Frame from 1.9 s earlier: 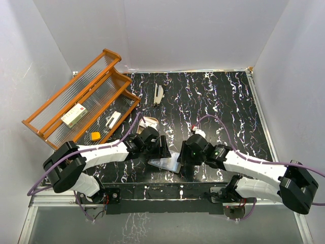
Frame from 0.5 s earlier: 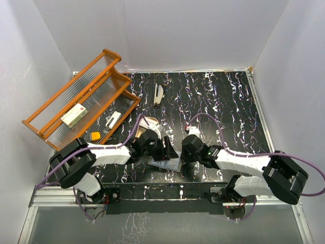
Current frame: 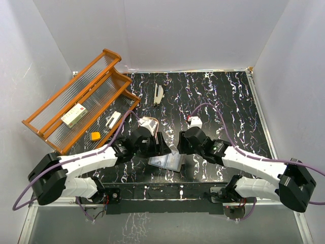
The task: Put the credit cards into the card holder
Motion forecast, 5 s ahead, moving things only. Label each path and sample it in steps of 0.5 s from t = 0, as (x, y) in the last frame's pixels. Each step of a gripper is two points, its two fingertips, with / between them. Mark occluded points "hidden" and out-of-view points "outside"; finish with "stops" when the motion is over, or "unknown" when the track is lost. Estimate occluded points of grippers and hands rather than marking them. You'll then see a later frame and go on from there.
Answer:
robot's left gripper: (160, 152)/(170, 151) (137, 145)/(153, 146) (129, 148)/(145, 150) (138, 152)/(153, 153) (149, 156)/(161, 156) (152, 156)/(163, 155) (148, 154)/(159, 152) (145, 156)/(155, 153) (149, 156)/(158, 153) (151, 156)/(161, 153) (153, 156)/(162, 154)
robot's right gripper: (178, 147)/(186, 146) (161, 132)/(171, 129) (163, 139)/(169, 139) (175, 152)/(181, 153) (182, 155)/(184, 155) (181, 150)/(184, 149) (172, 146)/(175, 146) (164, 152)/(167, 152) (166, 154)/(167, 154) stops

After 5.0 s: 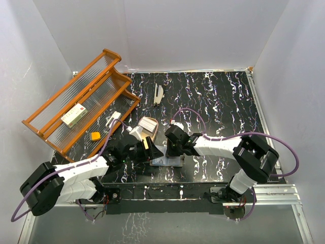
robot's left gripper: (153, 156)/(163, 154) (154, 157)/(163, 155) (154, 158)/(163, 155) (153, 158)/(162, 155) (154, 158)/(163, 155) (157, 157)/(165, 155) (163, 156)/(170, 154) (166, 156)/(173, 154) (164, 155)/(171, 153) (141, 144)/(153, 144) (121, 145)/(137, 147)
robot's right gripper: (166, 154)/(168, 154) (166, 154)/(167, 154) (166, 154)/(167, 154) (166, 154)/(167, 154) (166, 154)/(167, 154) (166, 154)/(168, 154) (166, 153)/(168, 153) (170, 148)/(174, 148) (175, 141)/(182, 141) (160, 133)/(167, 131) (145, 126)/(153, 121)

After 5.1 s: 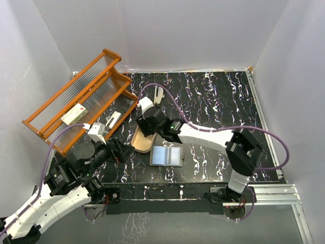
grey card with black stripe: hidden hidden hidden hidden hidden hidden hidden hidden hidden (152, 130) (170, 146)
robot's left gripper: (118, 145)/(134, 147) (106, 143)/(122, 145) (101, 143)/(117, 144) (102, 143)/(118, 144) (102, 143)/(118, 144) (102, 143)/(118, 144) (102, 143)/(118, 144) (102, 143)/(118, 144) (101, 144)/(117, 144) (115, 145)/(129, 146) (143, 151)/(144, 152)
robot's right gripper: (143, 128)/(151, 122) (141, 128)/(150, 121) (143, 128)/(150, 122) (144, 127)/(148, 123) (144, 126)/(147, 123) (145, 126)/(146, 124) (144, 125)/(146, 124) (143, 125)/(144, 124) (142, 124)/(143, 123) (155, 132)/(157, 131) (171, 142)/(172, 142)

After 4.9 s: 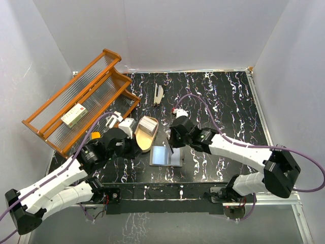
grey card with black stripe: (170, 145) (171, 151) (170, 152) (169, 153) (168, 154) (167, 155) (166, 155) (166, 155) (166, 156) (162, 157) (161, 156)
robot's left gripper: (141, 150)/(142, 151) (146, 159)/(147, 159) (149, 160)/(150, 160) (150, 161)/(151, 161) (149, 164)/(150, 165) (150, 165)/(151, 165) (151, 166)/(152, 166) stops
robot's right gripper: (169, 142)/(170, 142) (172, 146)/(173, 146) (171, 147)/(172, 148) (171, 149)/(172, 149) (171, 150)/(172, 151) (170, 151)/(171, 152) (169, 151)/(170, 151) (169, 150)/(173, 152) (166, 152)/(171, 154) (161, 155)/(166, 156) (160, 153)/(167, 155)

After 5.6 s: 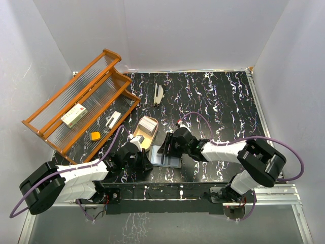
robot's left gripper: (152, 165)/(153, 165) (150, 166)/(153, 166) (141, 158)/(156, 158) (123, 147)/(140, 147) (104, 145)/(120, 144) stops
robot's right gripper: (158, 152)/(166, 153) (159, 151)/(166, 152) (158, 140)/(166, 140) (149, 123)/(158, 121) (142, 127)/(151, 122) (144, 128)/(153, 122) (147, 128)/(154, 122) (148, 127)/(151, 124) (148, 126)/(150, 124) (147, 125)/(149, 124) (146, 125)/(147, 124)

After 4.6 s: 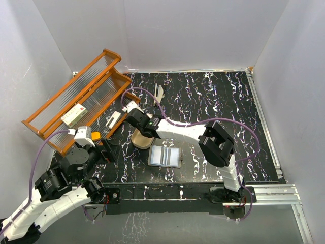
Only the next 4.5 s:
grey card with black stripe: (158, 156) (158, 156) (158, 156) (158, 156) (158, 156) (158, 156) (158, 156) (158, 156) (155, 158) (153, 160)
silver VIP card: hidden hidden hidden (150, 144) (148, 145) (145, 148) (143, 155) (145, 159) (148, 162) (151, 165)
robot's left gripper: (103, 146)/(121, 145) (103, 146)/(121, 145) (124, 148)/(136, 149) (143, 147)/(146, 147) (149, 147)/(149, 147) (145, 150)/(145, 150) (143, 156)/(143, 156) (144, 161)/(145, 161) (147, 164)/(147, 164) (151, 167)/(152, 166)
robot's right gripper: (147, 125)/(148, 124) (147, 126)/(148, 125) (152, 139)/(153, 138) (154, 143)/(155, 143) (153, 144)/(154, 144) (159, 146)/(164, 146) (173, 150)/(183, 150) (175, 151)/(185, 150) (168, 154)/(176, 152) (170, 154)/(179, 152)

